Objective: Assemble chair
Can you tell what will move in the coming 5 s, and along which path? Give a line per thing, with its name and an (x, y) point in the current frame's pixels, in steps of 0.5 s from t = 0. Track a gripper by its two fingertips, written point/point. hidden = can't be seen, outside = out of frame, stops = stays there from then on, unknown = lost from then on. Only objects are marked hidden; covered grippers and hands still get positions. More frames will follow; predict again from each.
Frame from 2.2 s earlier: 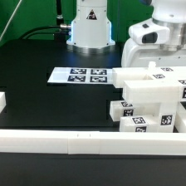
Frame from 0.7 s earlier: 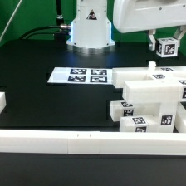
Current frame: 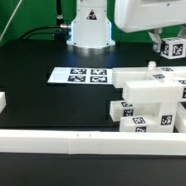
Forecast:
white cube nut with markers: (174, 48) (175, 55) (172, 64) (172, 64) (172, 64) (172, 64) (172, 65) (168, 68) (163, 71) (161, 71) (161, 71)
white chair frame assembly: (155, 98) (155, 98) (155, 98) (155, 98) (155, 98) (155, 98) (155, 98) (153, 98) (150, 97) stops
gripper: (162, 50)/(176, 48) (164, 55)/(178, 52) (160, 66)/(171, 63) (160, 67)/(171, 63) (161, 68)/(172, 65) (159, 67)/(171, 64) (159, 67)/(170, 64) (160, 72)/(171, 68) (151, 73)/(163, 69) (143, 75)/(168, 68) (140, 71)/(169, 63)

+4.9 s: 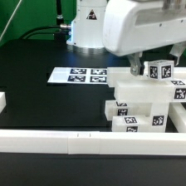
gripper: (141, 73)/(168, 65) (139, 62)/(169, 56) (145, 63)/(176, 56) (149, 64)/(182, 57) (145, 73)/(179, 66) (151, 76)/(171, 71) (154, 75)/(168, 73) (152, 75)/(169, 74) (153, 74)/(169, 75) (155, 74)/(169, 76) (144, 73)/(181, 78)

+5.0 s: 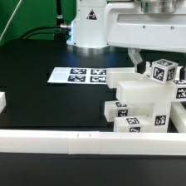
white cube nut with markers: (164, 71) (164, 71) (164, 71) (165, 72) (165, 72) (166, 72) (168, 73) (171, 73) stops
gripper: (144, 73)/(181, 78) (142, 75)/(182, 75) (145, 75)/(179, 71) (150, 76)/(174, 71) (156, 75)/(169, 72) (157, 74)/(174, 74) (161, 74)/(177, 75) (163, 74)/(177, 76) (153, 74)/outside (153, 77)/outside (156, 82)/(184, 75)

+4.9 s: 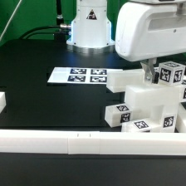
white cube nut with markers: (171, 74) (171, 74) (170, 74) (174, 75) (178, 74) (178, 76) (178, 76) (178, 76) (178, 76) (179, 76) (180, 76)
white chair frame assembly: (153, 100) (152, 100) (153, 101) (156, 100) (159, 100) (158, 101) (158, 101) (158, 101) (158, 101) (159, 101) (161, 100)
gripper: (155, 82)/(184, 75) (163, 80)/(177, 77) (162, 79)/(179, 79) (166, 78)/(183, 80) (172, 77)/(184, 80) (166, 76)/outside (162, 75)/outside (156, 74)/outside (166, 75)/outside (169, 74)/outside (179, 73)/outside

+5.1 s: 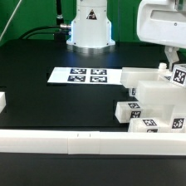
white cube nut with markers: (181, 76) (184, 74) hidden hidden hidden hidden (177, 78) (163, 78) stops
white chair frame assembly: (161, 99) (164, 99) (167, 101) (167, 101) (165, 100) (163, 100) (157, 101) (153, 101) stops
gripper: (181, 73)/outside (167, 72)/outside (162, 74)/outside (149, 73)/outside (141, 69)/(182, 71) (119, 69)/(160, 69) (104, 79)/(144, 81) (94, 82)/(134, 84) (112, 46)/(154, 45) (142, 50)/(184, 48) (140, 65)/(179, 65)

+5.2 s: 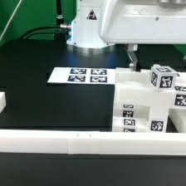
white cube nut with markers: (163, 78) (163, 78) (164, 78) (163, 78) (166, 78) (167, 79) (171, 79) stops
white chair frame assembly: (153, 101) (153, 101) (153, 101) (154, 101) (156, 102) stops
gripper: (140, 70)/(179, 70) (146, 74)/(183, 74) (156, 74)/(173, 74) (156, 73)/(174, 75) (161, 73)/(177, 76) (166, 74)/(175, 77) (163, 72)/outside (153, 73)/outside (150, 76)/outside (156, 77)/(184, 75) (162, 76)/(181, 77)

